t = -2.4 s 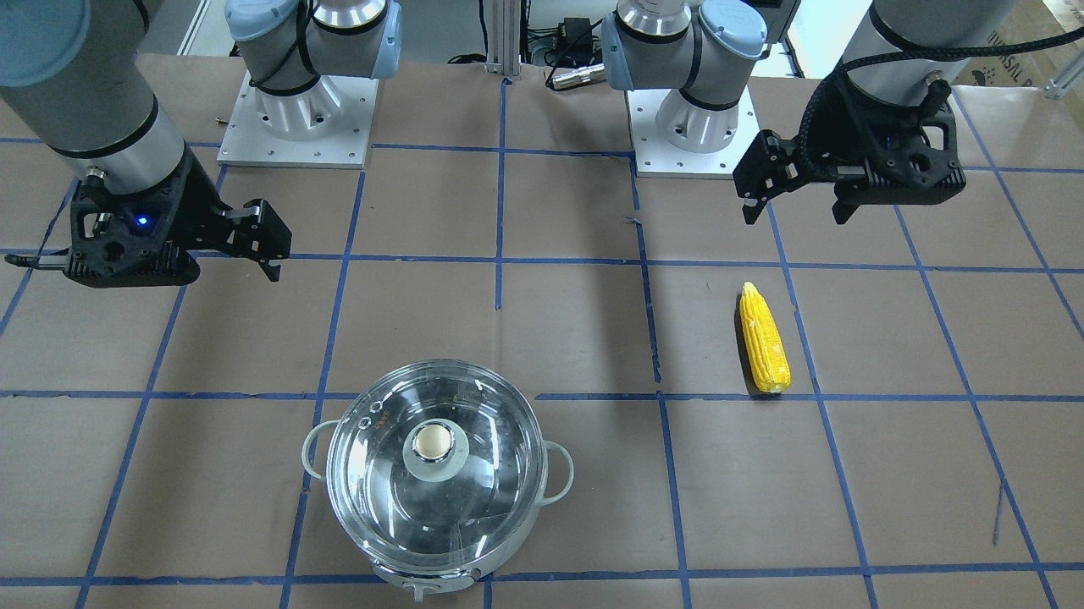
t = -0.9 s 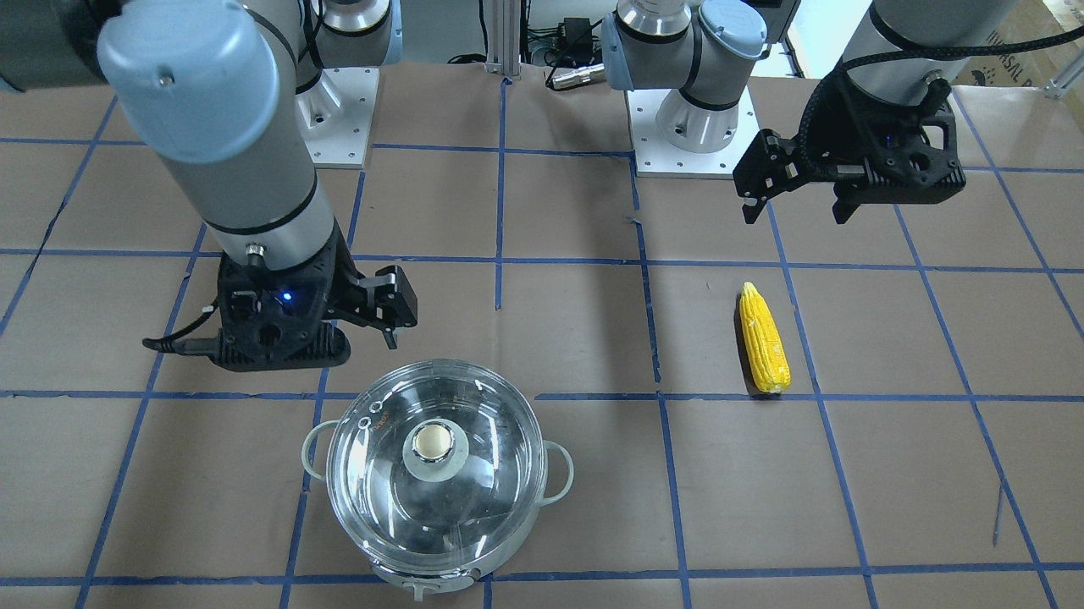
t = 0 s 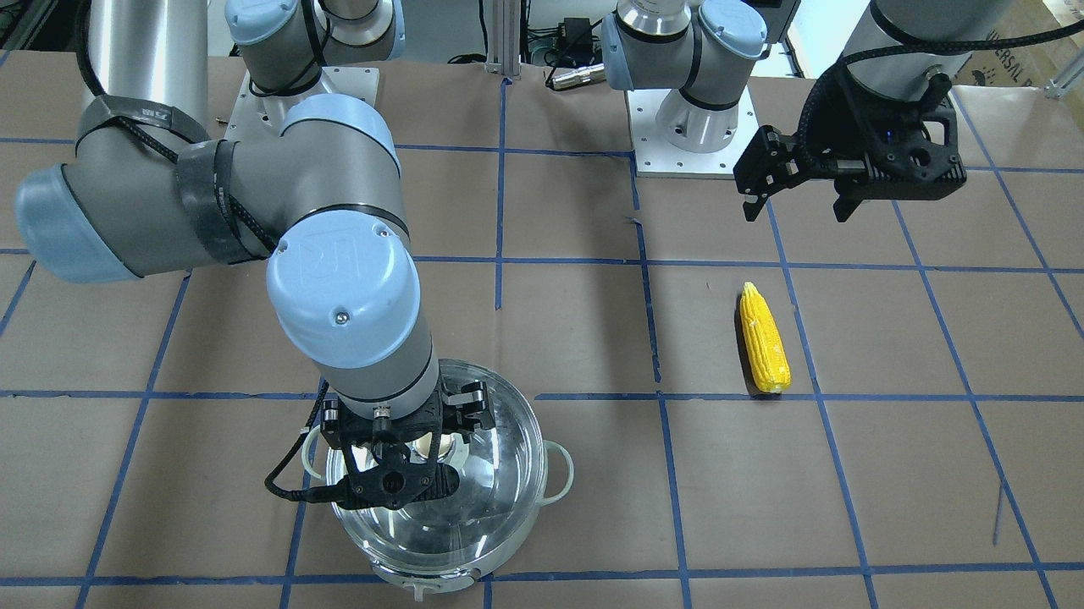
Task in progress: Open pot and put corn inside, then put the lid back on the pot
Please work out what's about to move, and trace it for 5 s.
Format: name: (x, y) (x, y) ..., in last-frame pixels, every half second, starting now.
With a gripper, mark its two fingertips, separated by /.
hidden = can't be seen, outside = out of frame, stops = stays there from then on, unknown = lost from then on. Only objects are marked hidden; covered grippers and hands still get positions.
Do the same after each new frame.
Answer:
glass pot lid with knob: (435, 464) (435, 464) (435, 464) (432, 461) (406, 437) (325, 369) (250, 329) (235, 324) stops
yellow corn cob: (764, 340) (764, 340) (764, 340) (764, 340) (764, 340) (764, 340) (764, 340) (764, 340) (764, 340) (758, 343) (708, 371)
robot's left gripper: (834, 216)/(751, 215) (833, 216)/(751, 216) (833, 216)/(751, 216) (833, 216)/(751, 216) (835, 211)/(752, 211) (828, 235)/(752, 234) (800, 308)/(734, 304) (805, 339)/(747, 333) (790, 356)/(738, 351) (776, 363)/(751, 362) (757, 386)/(729, 385)
robot's right gripper: (464, 436)/(382, 446) (475, 439)/(396, 447) (469, 441)/(409, 448) (460, 444)/(415, 449) (435, 421)/(388, 425) (345, 336)/(294, 341) (261, 297)/(211, 301) (249, 297)/(200, 301) (250, 301)/(202, 306) (252, 307)/(203, 311) (256, 310)/(207, 314)

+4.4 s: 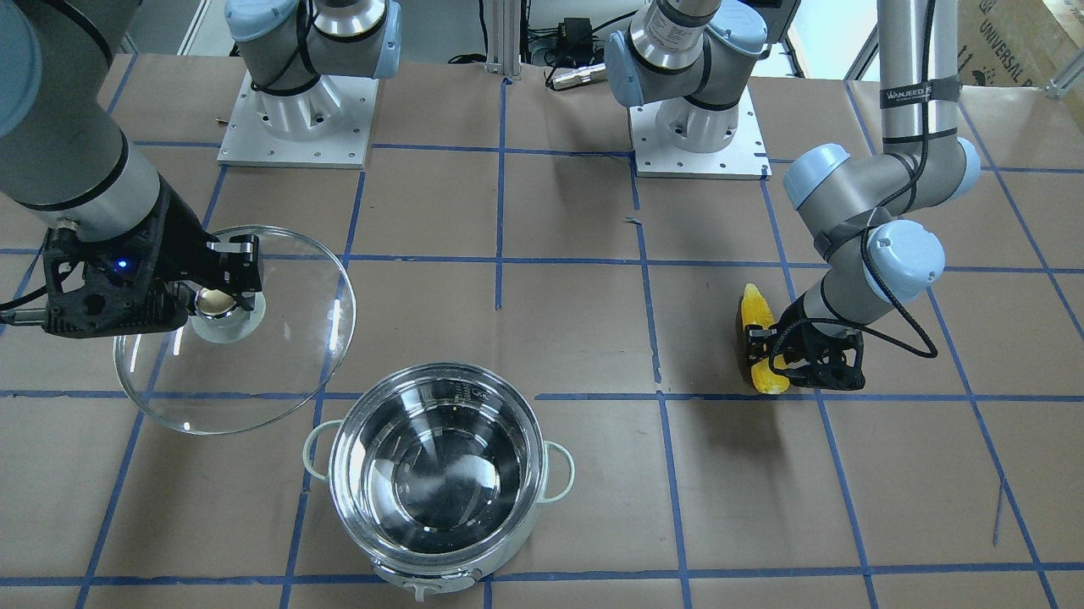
glass pot lid with knob: (234, 330) (236, 331) (238, 333) (232, 335) (221, 338) (210, 341) (224, 342) (242, 342) (316, 384) (389, 427) (441, 457)
yellow corn cob: (764, 340) (714, 368) (663, 396) hidden hidden hidden hidden (452, 480) stops
robot's left gripper: (775, 362)/(749, 360) (764, 383)/(737, 381) (707, 421)/(674, 418) (591, 450)/(563, 446) (499, 485)/(474, 482) (468, 496)/(445, 493) (497, 497)/(431, 490) (591, 475)/(507, 471) (704, 376)/(622, 373) (771, 273)/(690, 271) (779, 233)/(698, 231)
robot's right gripper: (252, 306)/(203, 310) (255, 310)/(207, 314) (256, 310)/(207, 315) (254, 313)/(206, 317) (231, 320)/(183, 324) (221, 321)/(173, 324) (220, 321)/(172, 324) (254, 318)/(205, 322) (391, 363)/(342, 369) (457, 422)/(412, 430) (464, 440)/(420, 448)

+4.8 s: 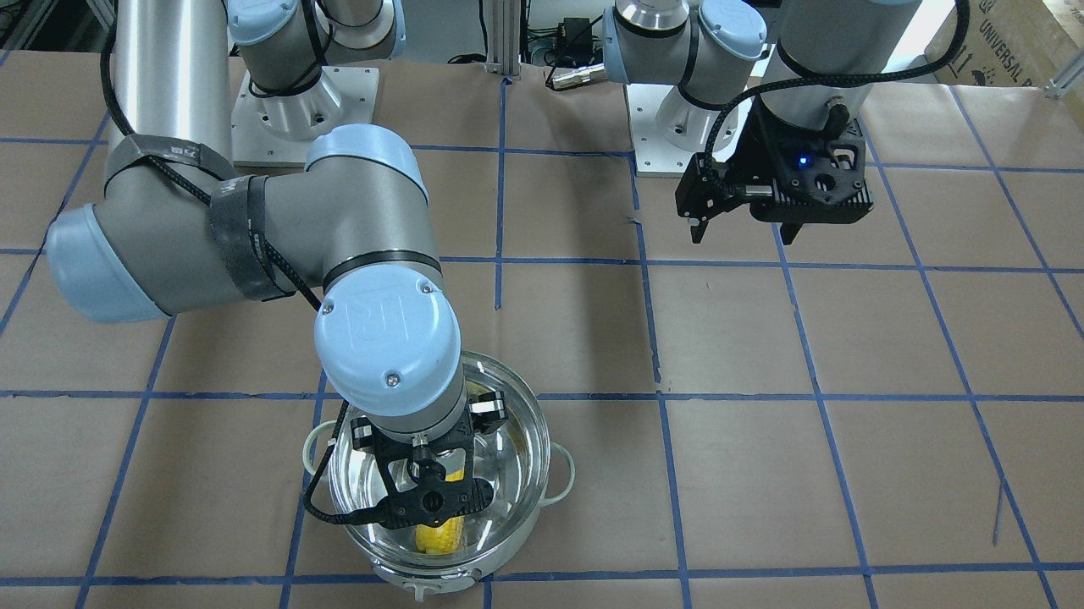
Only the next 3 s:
robot's left gripper: (780, 239)/(698, 238) (803, 231)/(718, 228) (824, 227)/(738, 225) (821, 221)/(739, 224) (818, 219)/(737, 222) (819, 218)/(737, 221) (831, 220)/(749, 219)
robot's right gripper: (464, 436)/(420, 444) (465, 446)/(421, 455) (469, 446)/(408, 458) (474, 429)/(388, 445) (375, 353)/(283, 367) (298, 296)/(208, 302) (293, 287)/(206, 291)

